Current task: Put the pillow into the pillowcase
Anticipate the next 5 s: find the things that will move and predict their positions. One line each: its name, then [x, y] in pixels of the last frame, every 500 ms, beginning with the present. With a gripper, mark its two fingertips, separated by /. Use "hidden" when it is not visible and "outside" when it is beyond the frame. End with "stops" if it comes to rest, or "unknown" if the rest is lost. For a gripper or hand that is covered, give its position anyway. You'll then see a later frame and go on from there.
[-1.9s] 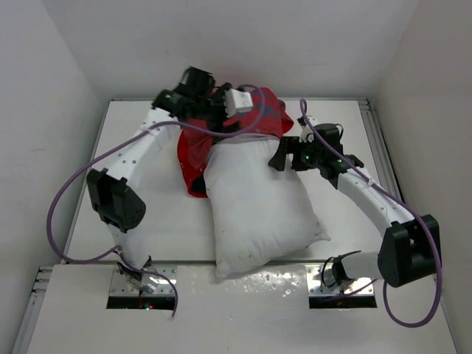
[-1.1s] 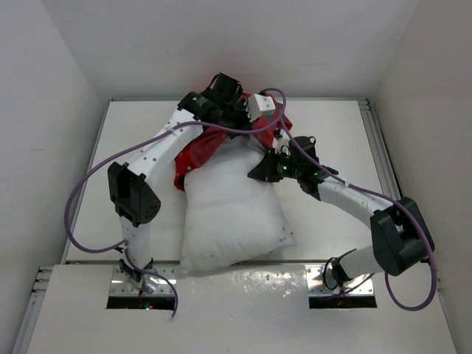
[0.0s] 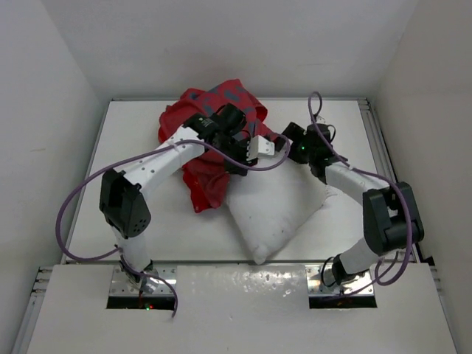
white pillow: [254, 181] [254, 181] [249, 181] [234, 181] [219, 171] [211, 165] [196, 174] [188, 179] [188, 179] [189, 179] [193, 173]
red printed pillowcase: [214, 136] [216, 139] [216, 139] [206, 135] [190, 139] [179, 141] [155, 158] [142, 168] [143, 168] [145, 168] [154, 157]
robot's left gripper: [248, 170]/[247, 177] [197, 155]/[204, 184] [201, 173]/[211, 199] [201, 191]/[202, 192] [197, 182]/[198, 184] [211, 177]/[211, 179] [195, 180]/[195, 182] [180, 187]/[180, 197] [195, 202]/[180, 227] [201, 213]/[199, 219] [222, 153]/[223, 155]
robot's right gripper: [272, 142]/[289, 152] [302, 148]/[303, 148] [264, 201]/[288, 193] [248, 194]/[249, 194] [231, 164]/[231, 164] [235, 147]/[235, 147] [229, 154]/[232, 155] [258, 158]/[259, 158] [259, 132]/[279, 134] [251, 127]/[271, 131] [251, 167]/[263, 170]

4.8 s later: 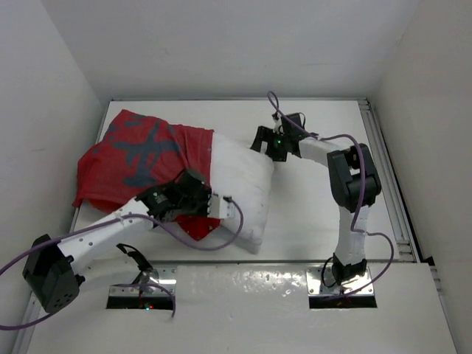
white pillow: [190, 179] [197, 166] [204, 153] [187, 153] [160, 162] [169, 161] [178, 159] [182, 166] [174, 177] [166, 181] [166, 181]
red printed pillowcase: [147, 168] [163, 145] [178, 121] [179, 111] [171, 111] [171, 112] [172, 114] [171, 121] [160, 133] [150, 140] [150, 140]
robot's left gripper: [206, 201]/[206, 203] [216, 113]/[217, 115] [162, 68]/[164, 69] [138, 85]/[139, 85] [138, 94]/[140, 94] [140, 99]/[142, 98] [152, 100]/[154, 100] [156, 101]/[158, 101] [162, 150]/[177, 179] [172, 151]/[187, 175] [180, 164]/[182, 166]
robot's right gripper: [248, 154]/[266, 159] [248, 154]/[254, 155] [263, 130]/[275, 133] [273, 158]/[280, 160] [220, 162]/[232, 165] [206, 171]/[220, 175] [215, 163]/[220, 166] [220, 154]/[234, 167] [230, 193]/[246, 196] [226, 200]/[242, 198] [204, 203]/[217, 200]

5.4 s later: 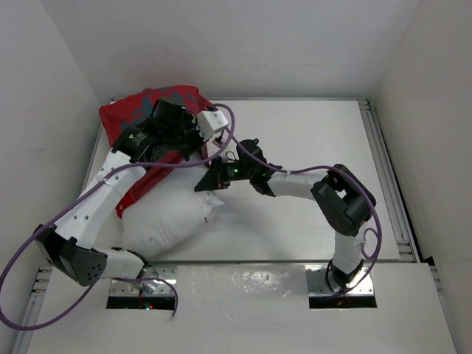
white pillow: [166, 181] [177, 164] [181, 161] [181, 161] [181, 161] [181, 161] [186, 144] [201, 92] [210, 76] [212, 80] [217, 95]
red printed pillowcase: [153, 136] [193, 136] [195, 124] [193, 127] [192, 129] [192, 129] [197, 123] [212, 105] [219, 106] [220, 106] [225, 114]
robot's left gripper: [203, 143]/[204, 145] [209, 153]/[210, 155] [185, 172]/[185, 174] [153, 154]/[172, 180] [129, 163]/[152, 175] [132, 175]/[147, 181] [140, 156]/[141, 156] [95, 60]/[97, 60] [65, 10]/[67, 11] [96, 9]/[98, 10] [93, 52]/[95, 52]
robot's right gripper: [196, 187]/[196, 187] [199, 147]/[199, 147] [195, 179]/[214, 180] [233, 203]/[244, 195] [230, 196]/[238, 199] [220, 195]/[230, 199] [221, 192]/[221, 192] [269, 61]/[269, 62] [306, 4]/[306, 5] [313, 16]/[313, 16] [305, 70]/[306, 70]

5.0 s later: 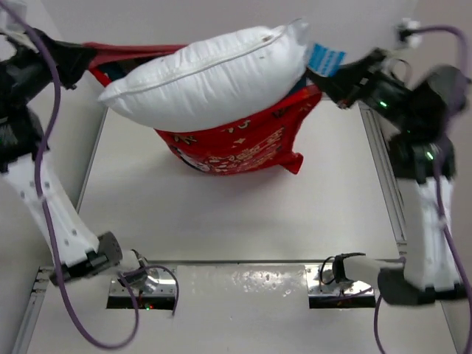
white pillow: [218, 96] [222, 98] [269, 114] [344, 126] [298, 109] [296, 107] [307, 120] [314, 133] [315, 140] [263, 116] [220, 100]
red printed pillowcase: [225, 114] [229, 137] [276, 130] [356, 112] [328, 100] [326, 104] [333, 115] [338, 124] [339, 129] [280, 114] [229, 108]
robot's left gripper: [87, 46]/[89, 46] [91, 38]/[93, 38] [41, 22]/[42, 22] [112, 47]/[114, 48] [190, 117]/[201, 129] [194, 116]/[198, 119] [233, 127]/[241, 144] [265, 150]/[264, 180] [259, 153]/[264, 172] [224, 123]/[225, 124] [100, 10]/[103, 13]
robot's right gripper: [314, 68]/[315, 68] [309, 40]/[309, 40] [352, 19]/[352, 19] [317, 48]/[317, 48] [298, 26]/[298, 26] [326, 18]/[326, 18] [332, 40]/[332, 40] [338, 54]/[339, 53] [337, 57]/[337, 57] [338, 46]/[339, 46] [328, 27]/[328, 27]

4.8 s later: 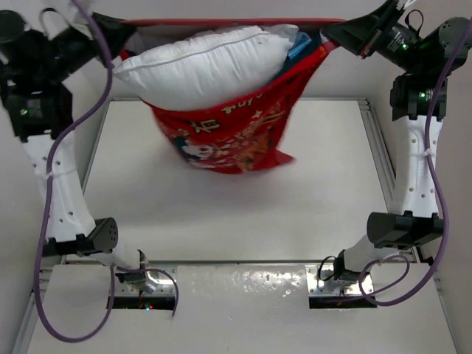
white pillow: [218, 94] [223, 108] [212, 109] [209, 107] [213, 117] [219, 121] [208, 112] [193, 138] [207, 163] [229, 169] [241, 171]
red printed pillowcase: [227, 100] [232, 120] [221, 113] [217, 109] [219, 121] [225, 126] [211, 112] [196, 135] [208, 163] [232, 170] [246, 173]
robot's left gripper: [128, 21]/[130, 23] [87, 9]/[90, 12] [72, 10]/[75, 13] [120, 36]/[121, 37] [87, 20]/[89, 22] [117, 30]/[119, 31] outside outside [154, 61]/[156, 61] [136, 91]/[161, 96] [148, 95]/[170, 111]
robot's right gripper: [330, 26]/[330, 26] [345, 18]/[345, 17] [351, 27]/[351, 27] [306, 39]/[306, 39] [333, 30]/[333, 30] [308, 16]/[308, 16] [348, 24]/[348, 24] [354, 35]/[354, 34] [286, 79]/[287, 79] [333, 124]/[334, 125] [345, 162]/[361, 183]

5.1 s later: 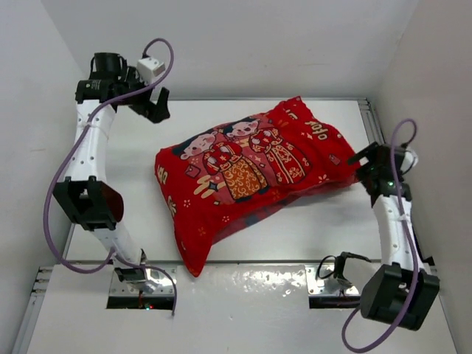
white pillow: [242, 171] [242, 171] [236, 171] [215, 177] [212, 176] [214, 176] [229, 177] [236, 177] stops
red printed pillowcase: [247, 173] [247, 173] [242, 175] [220, 180] [216, 179] [218, 179] [233, 180] [240, 181] stops
robot's left gripper: [149, 100]/[169, 115] [162, 157]/[178, 161] [166, 152]/[167, 153] [146, 135]/[148, 135] [134, 138]/[136, 138] [128, 134]/[137, 137] [111, 119]/[139, 126] [128, 117]/[153, 129] [129, 177]/[147, 194] [143, 216]/[157, 235] [146, 211]/[147, 212]
robot's right gripper: [350, 160]/[366, 181] [331, 112]/[349, 124] [310, 155]/[311, 156] [307, 165]/[322, 178] [297, 169]/[309, 178] [313, 160]/[313, 161] [337, 159]/[337, 159] [330, 132]/[353, 145] [340, 181]/[356, 202] [328, 208]/[339, 232] [332, 215]/[332, 215]

